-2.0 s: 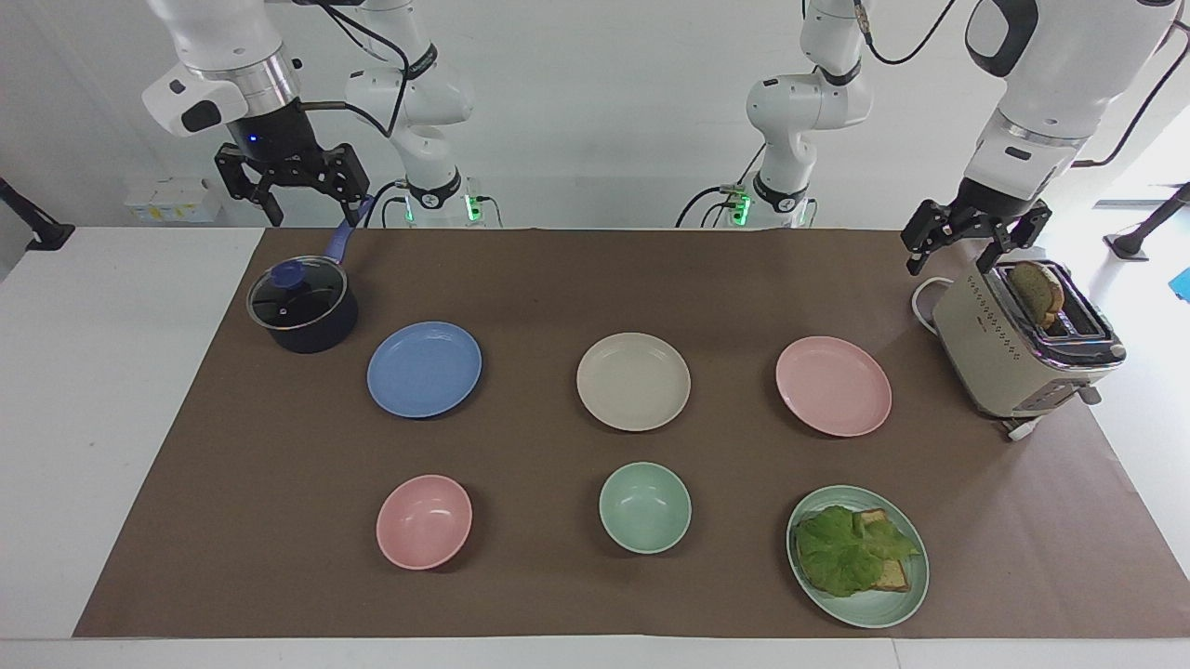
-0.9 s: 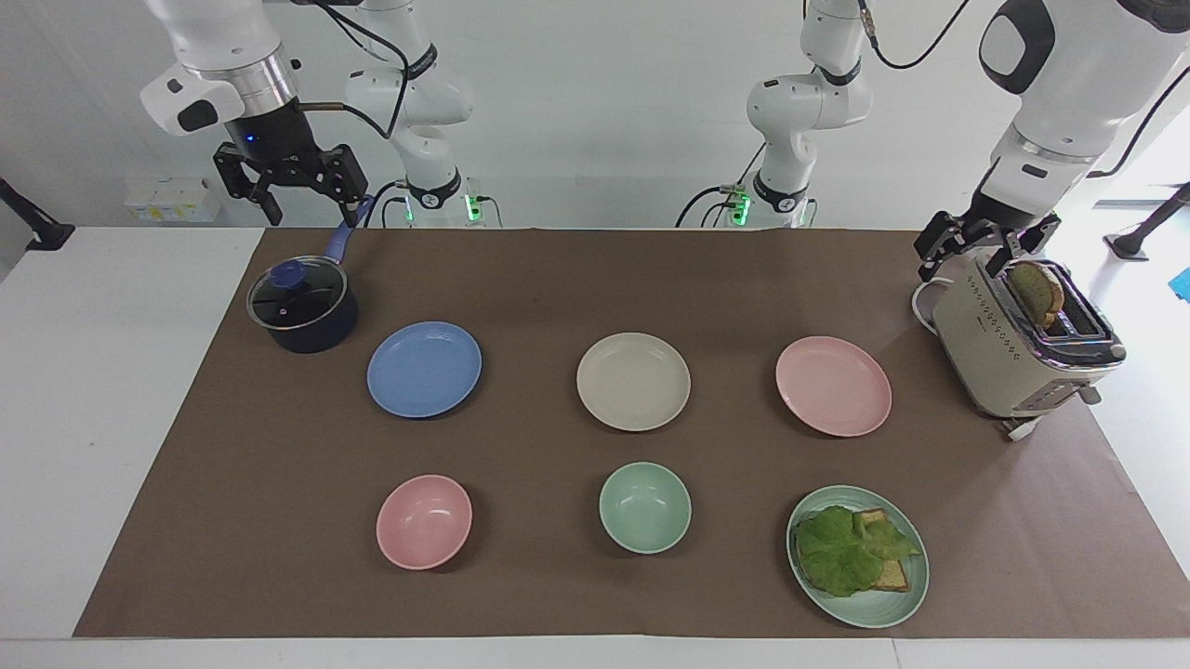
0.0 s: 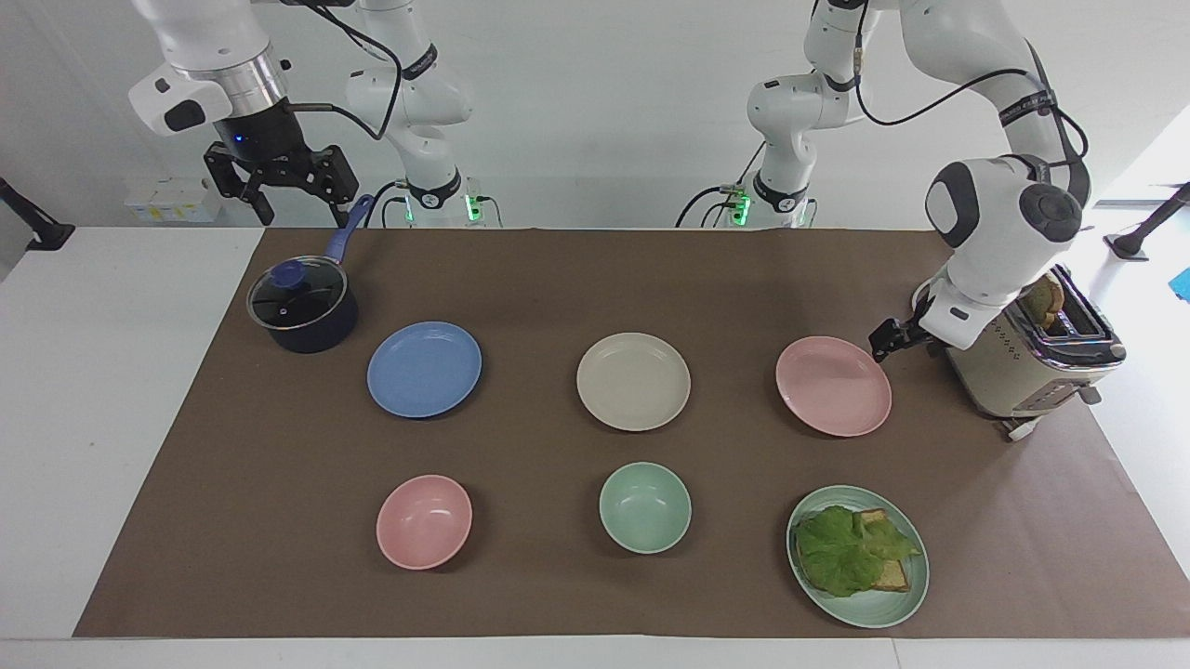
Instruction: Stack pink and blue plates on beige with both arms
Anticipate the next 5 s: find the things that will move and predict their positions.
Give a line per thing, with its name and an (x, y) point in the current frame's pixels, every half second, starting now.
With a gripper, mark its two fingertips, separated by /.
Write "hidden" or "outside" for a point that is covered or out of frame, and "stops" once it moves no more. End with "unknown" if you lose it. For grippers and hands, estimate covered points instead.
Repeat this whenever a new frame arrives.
pink plate: (833, 385) (833, 385) (833, 382) (826, 364) (780, 349) (671, 367) (634, 377) stops
robot's left gripper: (881, 358)/(931, 353) (859, 376)/(901, 370) (874, 373)/(882, 371) (888, 343)/(891, 343) (830, 329)/(832, 329) (691, 344)/(693, 344) (689, 365)/(695, 364) (695, 366)/(737, 363) (827, 367)/(881, 367) (893, 306)/(957, 309) (897, 292)/(963, 296)

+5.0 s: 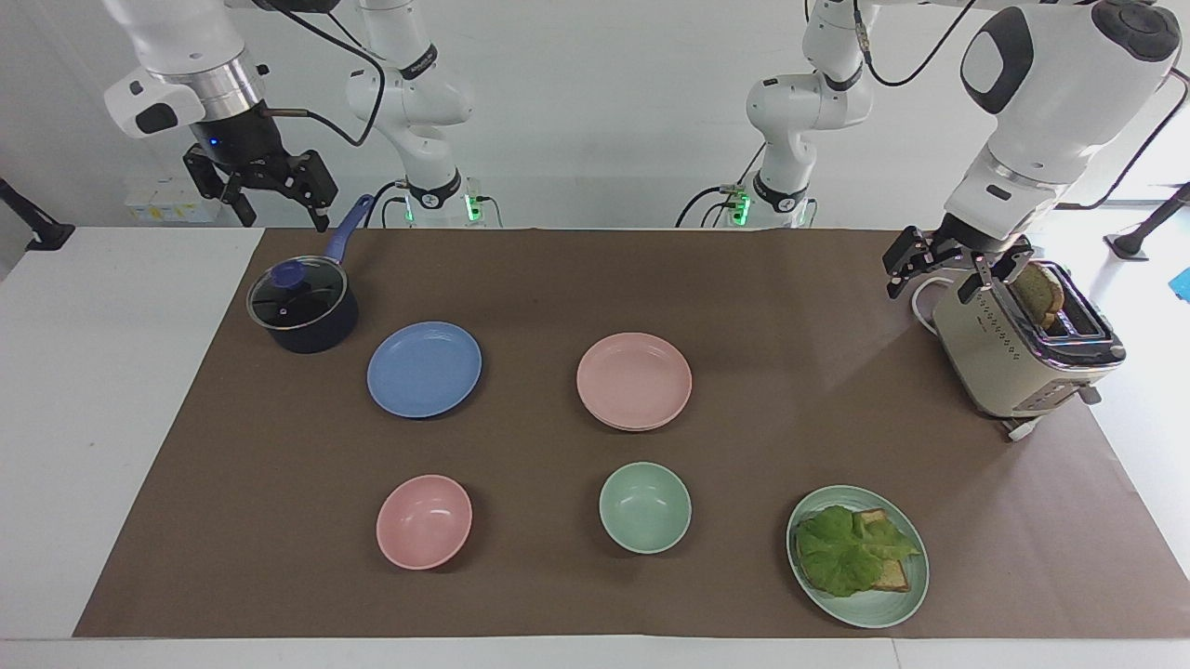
blue plate: (424, 368) (424, 368) (424, 368) (424, 368) (425, 369) (430, 379) (448, 360) (504, 338) (571, 331) (614, 341) (634, 360)
robot's right gripper: (252, 221)/(321, 226) (278, 271)/(344, 274) (316, 342)/(374, 345) (349, 381)/(400, 383) (356, 387)/(385, 387) (370, 385)/(374, 385) (389, 356)/(392, 356) (442, 337)/(445, 336) (512, 324)/(515, 324) (558, 341)/(561, 340) (578, 361)/(580, 360)

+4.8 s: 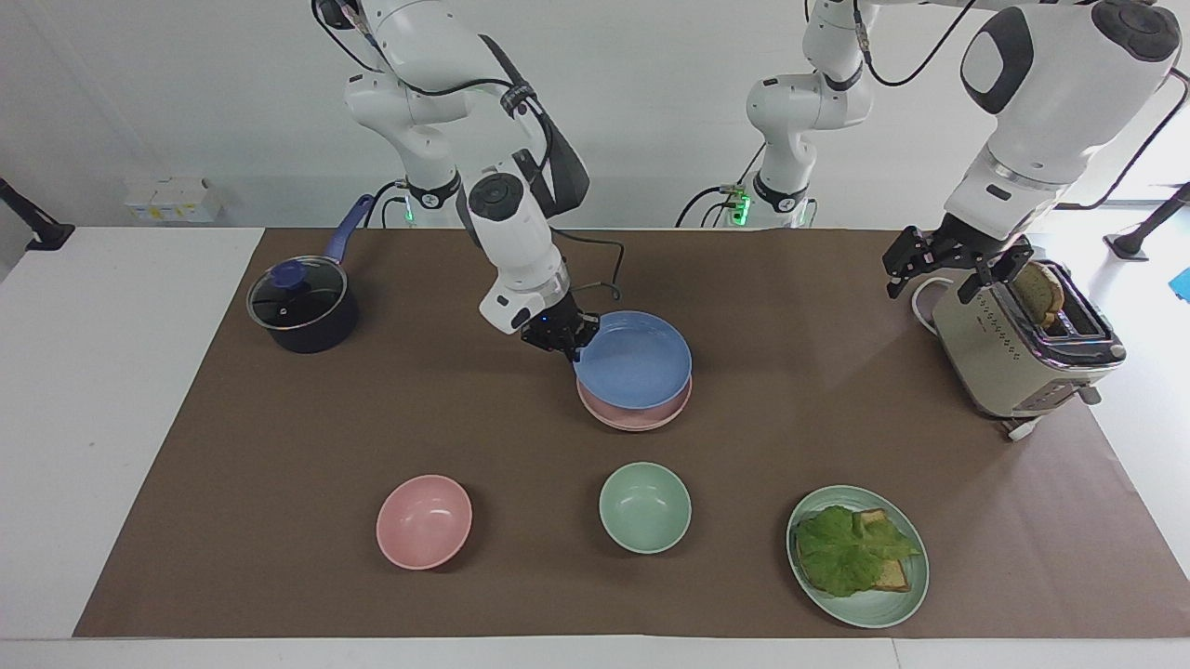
robot's right gripper: (574, 359)/(576, 359) (580, 365)/(583, 365) (567, 371)/(584, 368) (530, 378)/(583, 372) (410, 346)/(468, 347) (362, 279)/(426, 284) (348, 253)/(415, 259) (344, 243)/(412, 248) (337, 244)/(405, 250) (328, 244)/(395, 249) (325, 234)/(393, 240)

